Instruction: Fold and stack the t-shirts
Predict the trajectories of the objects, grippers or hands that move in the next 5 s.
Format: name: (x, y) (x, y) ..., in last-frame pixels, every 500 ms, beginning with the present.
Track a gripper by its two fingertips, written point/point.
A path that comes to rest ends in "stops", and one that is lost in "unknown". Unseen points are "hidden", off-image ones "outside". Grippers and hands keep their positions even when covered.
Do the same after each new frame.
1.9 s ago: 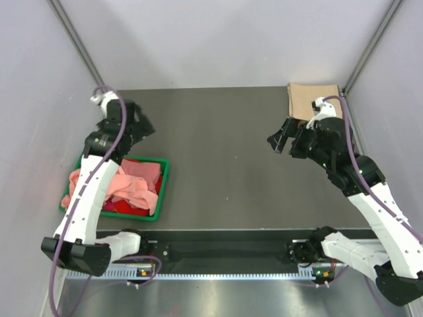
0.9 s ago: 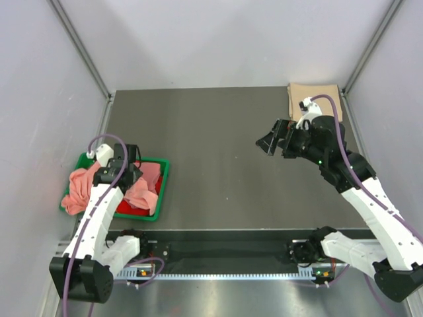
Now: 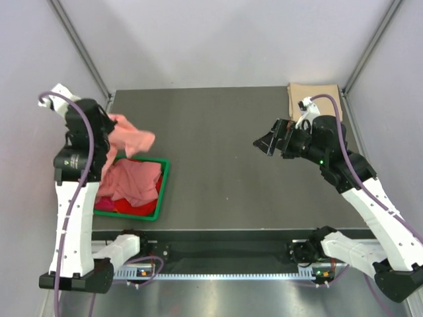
salmon pink t-shirt: (110, 149) (170, 152) (214, 162) (234, 148) (241, 144) (237, 146) (237, 146) (237, 146) (237, 146) (237, 146) (242, 146)
robot's left gripper: (103, 117)/(103, 117) (181, 55)/(181, 55) (261, 132)/(261, 132) (284, 95)/(284, 95) (249, 98)/(254, 96) (192, 146)/(200, 145) (184, 177)/(193, 176) (184, 181)/(193, 181) (184, 180)/(192, 180) (189, 177)/(189, 177) (185, 163)/(185, 163)
robot's right gripper: (255, 142)/(274, 143) (252, 139)/(270, 141) (266, 148)/(287, 153) (276, 147)/(298, 153) (273, 150)/(295, 157) (265, 162)/(284, 169) (263, 169)/(278, 178) (270, 171)/(277, 177) (263, 171)/(270, 177) (264, 172)/(265, 173) (296, 149)/(296, 149)

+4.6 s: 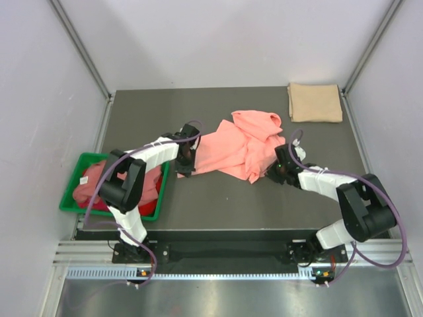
salmon pink t-shirt: (237, 146) (244, 146) (250, 152) (250, 152) (250, 152) (252, 152) stops
robot's left gripper: (188, 176)/(188, 176) (185, 161)/(185, 161) (185, 173)/(185, 173) (181, 162)/(181, 162) (182, 161)/(182, 161) (183, 161)/(183, 161) (198, 168)/(198, 168) stops
robot's right gripper: (267, 173)/(267, 173) (309, 151)/(309, 151) (310, 177)/(320, 184) (314, 180)/(322, 187) (311, 181)/(316, 188) (314, 180)/(314, 180) (346, 172)/(346, 172) (326, 184)/(331, 190) (321, 185)/(326, 191) (318, 179)/(323, 185) (318, 176)/(321, 179)

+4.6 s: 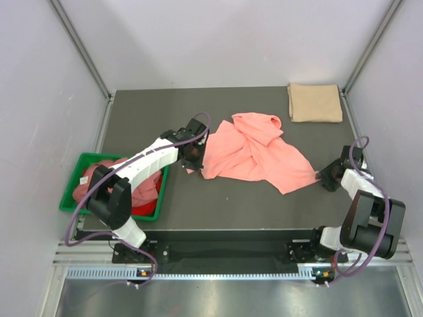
salmon pink t-shirt: (255, 153) (255, 153) (255, 153) (255, 153) (255, 153) (255, 153) (255, 153) (255, 153) (255, 153) (256, 153) (265, 143)
robot's right gripper: (318, 178)/(323, 184) (319, 176)/(320, 178) (326, 177)/(326, 177) (328, 181)/(328, 181) (322, 180)/(326, 184) (322, 178)/(326, 182) (324, 177)/(325, 178) (324, 178)/(330, 184) (320, 179)/(325, 185) (322, 177)/(322, 177) (346, 159)/(346, 159)

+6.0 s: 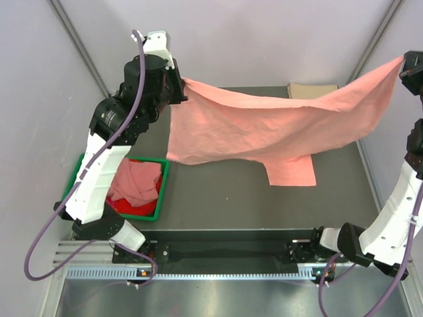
salmon pink t-shirt: (283, 125) (274, 161) (266, 174) (262, 179) (262, 179) (263, 179) (290, 131) (277, 128) (283, 177) (263, 141) (279, 84)
robot's left gripper: (183, 83)/(183, 83) (205, 175)/(205, 175) (201, 198)/(210, 199) (195, 218)/(203, 218) (197, 221)/(202, 221) (200, 216)/(200, 216) (198, 90)/(198, 90) (167, 85)/(167, 85) (181, 96)/(181, 96) (185, 70)/(185, 70) (170, 83)/(170, 83)
robot's right gripper: (410, 52)/(410, 52) (377, 127)/(377, 127) (370, 147)/(370, 147) (363, 146)/(363, 146) (360, 147)/(360, 147) (358, 147)/(358, 147) (371, 58)/(371, 58) outside (401, 90)/(401, 90) (345, 35)/(345, 35) (372, 56)/(372, 56)

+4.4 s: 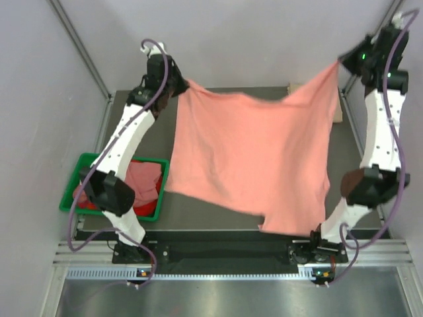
salmon pink t-shirt: (259, 151) (285, 76) (246, 133) (249, 151) (256, 160) (256, 164) (256, 162) (255, 159) (254, 161) stops
robot's left gripper: (185, 82)/(185, 82) (170, 67)/(170, 67) (173, 167)/(173, 167) (188, 192)/(188, 192) (199, 216)/(199, 216) (200, 224)/(200, 224) (198, 217)/(198, 217) (193, 212)/(193, 212) (189, 217)/(189, 217) (178, 212)/(178, 212) (186, 220)/(186, 220)
robot's right gripper: (339, 58)/(339, 58) (382, 34)/(382, 34) (331, 171)/(331, 171) (355, 179)/(355, 179) (371, 190)/(371, 190) (360, 191)/(360, 191) (344, 168)/(344, 168) (366, 166)/(366, 166) (367, 183)/(367, 183) (351, 188)/(351, 188) (351, 188)/(351, 188)

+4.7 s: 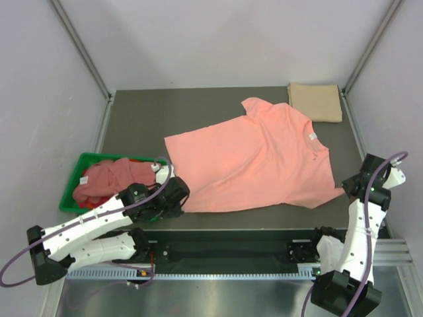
salmon pink t-shirt: (252, 162) (252, 162) (271, 146) (271, 150) (277, 165) (263, 123) (263, 74) (259, 120) (257, 147) (257, 154) (258, 156)
robot's left gripper: (179, 211)/(179, 211) (186, 218)/(186, 218) (192, 199)/(192, 199) (172, 114)/(172, 114) (167, 99)/(167, 99) (182, 65)/(182, 65) (169, 63)/(169, 63) (183, 160)/(183, 160) (190, 204)/(190, 204) (194, 217)/(194, 217) (193, 220)/(193, 220)
robot's right gripper: (350, 189)/(350, 189) (352, 185)/(352, 185) (369, 157)/(369, 157) (418, 90)/(418, 90) (420, 100)/(420, 100) (341, 32)/(341, 32) (413, 1)/(413, 1) (354, 163)/(354, 163) (369, 185)/(369, 185) (376, 195)/(376, 195) (369, 192)/(369, 192)

